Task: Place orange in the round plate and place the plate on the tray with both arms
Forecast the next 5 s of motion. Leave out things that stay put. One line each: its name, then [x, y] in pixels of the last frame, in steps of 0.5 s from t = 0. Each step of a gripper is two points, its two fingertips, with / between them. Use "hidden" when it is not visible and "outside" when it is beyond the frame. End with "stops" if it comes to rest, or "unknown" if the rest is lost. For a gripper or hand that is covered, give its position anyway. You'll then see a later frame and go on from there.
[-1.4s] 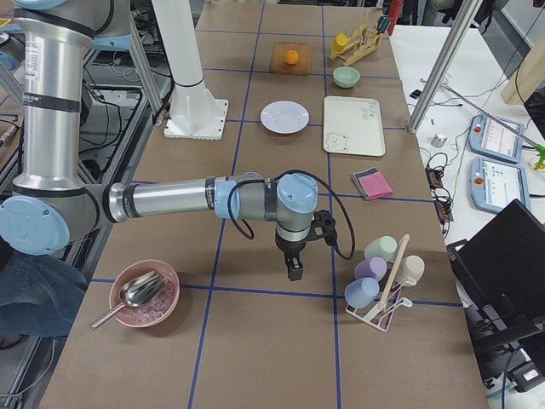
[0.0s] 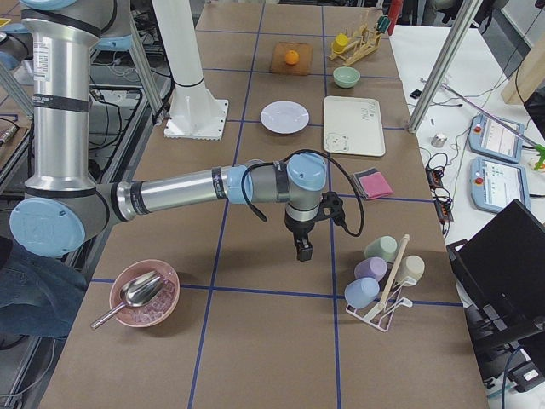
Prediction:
orange: [292, 57] [292, 57] [292, 57] [292, 57] [292, 57] [292, 57] [295, 58] [297, 71] [294, 94] [288, 112] [284, 118]
robot's left gripper: outside/[308, 2] [314, 20]/[306, 26] [304, 43]/[300, 49] [297, 49]/[293, 57] [294, 53]/[290, 60] [293, 55]/[289, 62] [294, 55]/[291, 61] [298, 64]/[296, 71] [296, 93]/[295, 101] [287, 109]/[286, 118] [286, 112]/[284, 121]

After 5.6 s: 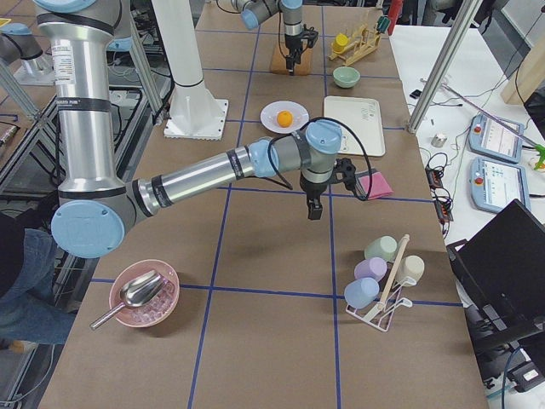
orange: [284, 118] hidden hidden hidden [284, 118] [284, 118] [285, 118] [287, 117] [288, 115] [297, 115] [304, 107]
round white plate: [284, 117] [284, 117] [284, 117] [284, 117] [284, 117] [284, 117] [285, 116] [287, 115] [288, 114] [292, 112] [298, 109]
robot's left gripper: [298, 68]/[292, 79] [313, 22]/[304, 32] outside/[309, 5] outside stops
robot's right gripper: [306, 193]/[311, 218] [309, 154]/[309, 178] [297, 126]/[294, 148] [282, 107]/[275, 128] [269, 106]/[259, 125] [271, 109]/[260, 125] [279, 116]/[268, 131] [286, 121]/[277, 133] [287, 123]/[278, 134] [286, 124]/[282, 128] [294, 115]/[293, 117]

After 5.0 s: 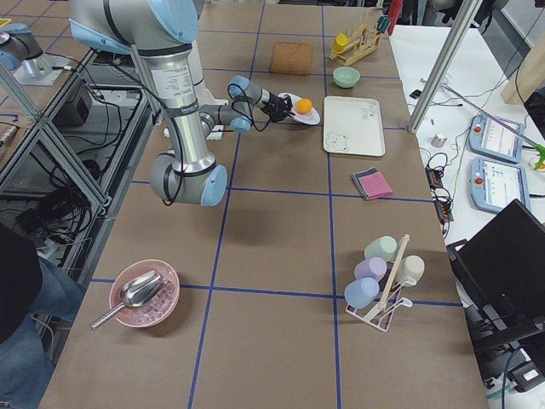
orange: [304, 107] [322, 106] [339, 110] [356, 115] [362, 118] [360, 119] stops
round white plate: [298, 109] [312, 103] [330, 108] [347, 113] [353, 117] stops
robot's right gripper: [294, 115]/[293, 117] [305, 106]/[304, 107] [325, 110]/[324, 112] [346, 118]/[345, 119] [347, 119]/[344, 124] [336, 119]/[330, 136] [334, 130]/[332, 147] [334, 153]/[338, 171] [322, 202]/[334, 222] [298, 244]/[315, 268] [284, 251]/[296, 280]

